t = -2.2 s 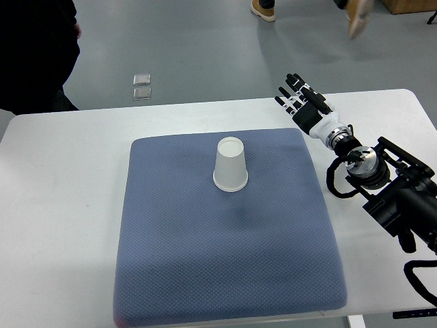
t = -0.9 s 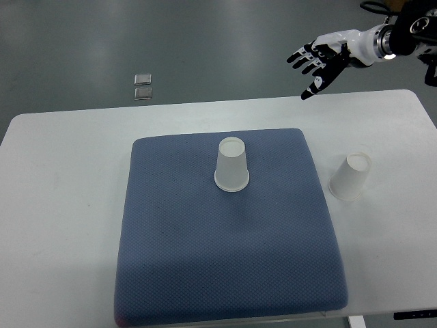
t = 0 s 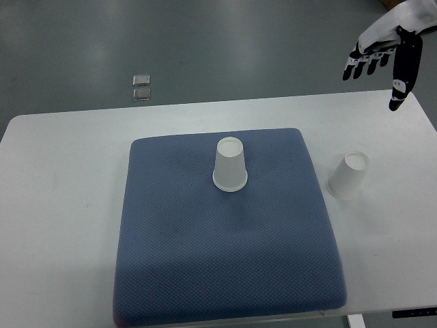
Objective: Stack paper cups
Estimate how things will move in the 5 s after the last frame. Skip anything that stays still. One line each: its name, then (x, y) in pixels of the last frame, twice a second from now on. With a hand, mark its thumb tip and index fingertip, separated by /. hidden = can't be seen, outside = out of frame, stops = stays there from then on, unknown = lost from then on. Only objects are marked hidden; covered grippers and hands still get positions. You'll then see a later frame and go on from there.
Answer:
white paper cup: (349, 176) (349, 176) (349, 176) (349, 176) (349, 176) (349, 173) (357, 123) (335, 72) (266, 82) (228, 104) (224, 115)
five-fingered robot hand: (393, 109)/(345, 79) (371, 156)/(339, 126) (364, 172)/(336, 142) (359, 184)/(334, 154) (361, 182)/(337, 153) (360, 178)/(341, 156) (372, 125)/(349, 106) (353, 74)/(325, 54) (282, 83)/(253, 63) (241, 106)/(214, 86) (237, 117)/(212, 96)

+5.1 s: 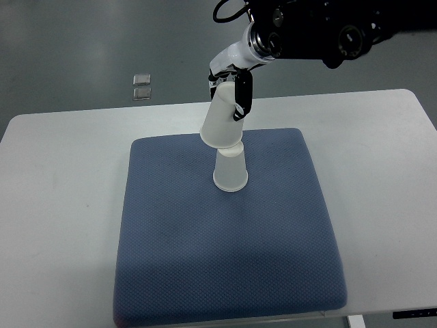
white paper cup: (223, 117) (227, 121) (231, 126) (235, 131) (235, 133) (234, 132) (233, 131) (232, 141) (232, 151) (231, 159) (230, 161)
five-fingered robot hand: (236, 119)/(212, 98) (240, 124)/(217, 103) (244, 128)/(221, 108) (247, 133)/(226, 113) (247, 136)/(226, 116) (247, 135)/(226, 116) (247, 136)/(226, 116) (247, 137)/(224, 114) (241, 129)/(223, 102) (234, 119)/(223, 89) (278, 101)/(262, 73)

